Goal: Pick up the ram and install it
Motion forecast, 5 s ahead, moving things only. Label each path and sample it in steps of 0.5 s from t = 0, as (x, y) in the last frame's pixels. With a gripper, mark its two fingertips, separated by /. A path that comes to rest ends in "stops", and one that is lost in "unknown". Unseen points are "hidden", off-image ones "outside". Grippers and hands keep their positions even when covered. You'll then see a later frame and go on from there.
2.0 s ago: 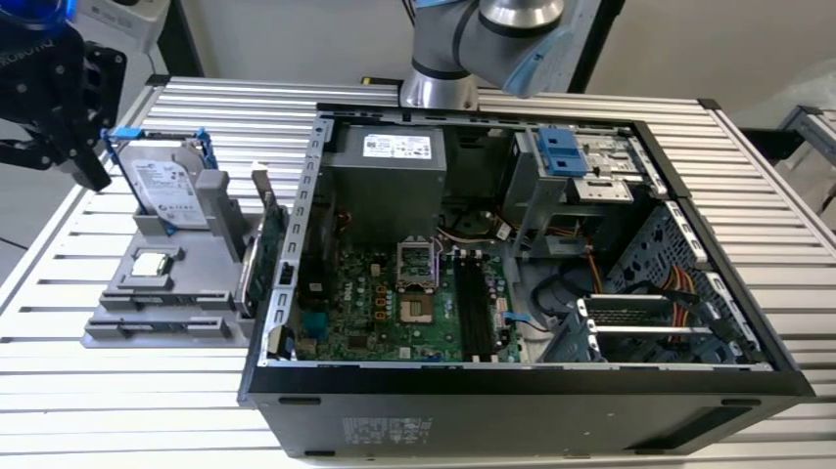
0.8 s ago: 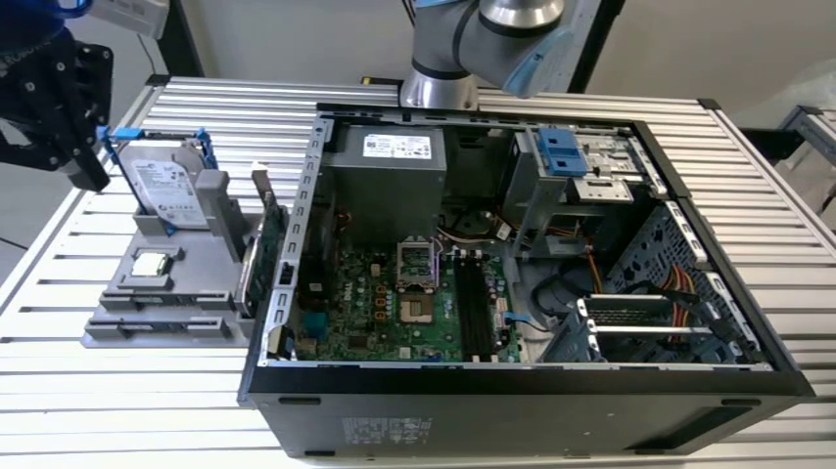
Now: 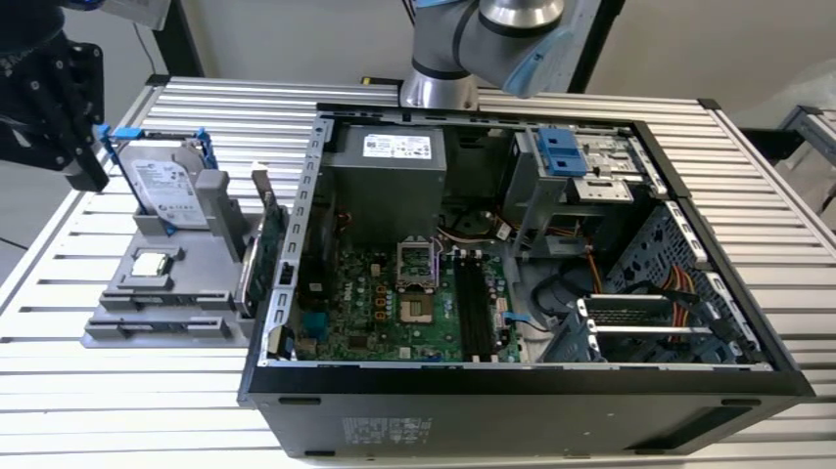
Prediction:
gripper: (94, 184)/(94, 184) (93, 185)/(93, 185) (93, 185)/(93, 185) (93, 185)/(93, 185) (93, 185)/(93, 185) (93, 185)/(93, 185) (102, 139)/(66, 213) (102, 139)/(66, 213) (102, 139)/(67, 213) (103, 142)/(65, 216) (107, 147)/(67, 221)

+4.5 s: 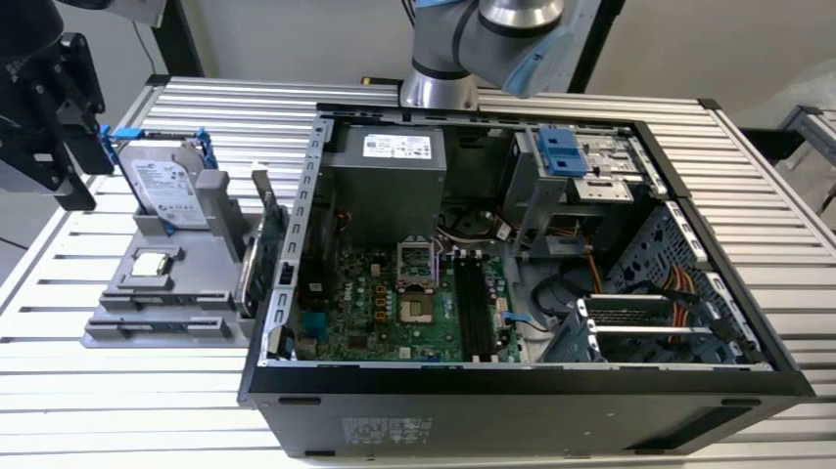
gripper: (103, 142)/(65, 216) (107, 147)/(67, 221) (109, 150)/(67, 224) (110, 151)/(68, 225) (111, 152)/(68, 226) (112, 153)/(69, 227) (113, 155)/(71, 229) (114, 156)/(72, 230) stops

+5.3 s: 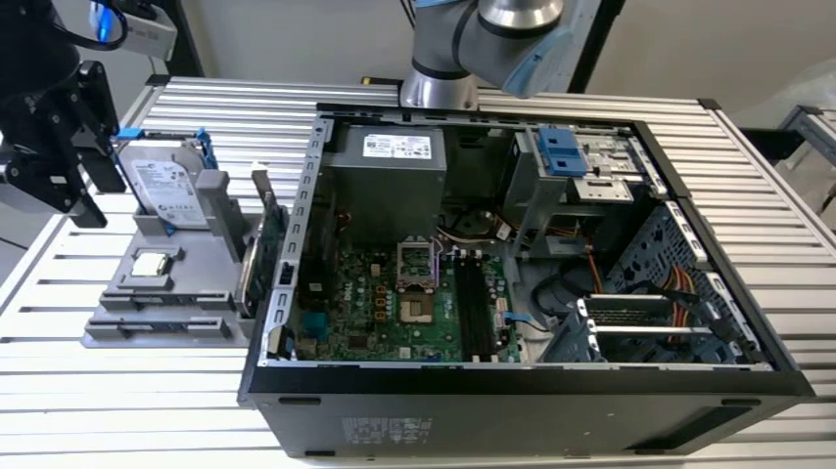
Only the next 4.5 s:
gripper: (117, 162)/(76, 235) (118, 163)/(77, 236) (119, 165)/(79, 238) (119, 165)/(79, 238) (120, 167)/(80, 240) (121, 169)/(82, 242) (122, 171)/(83, 244) stops

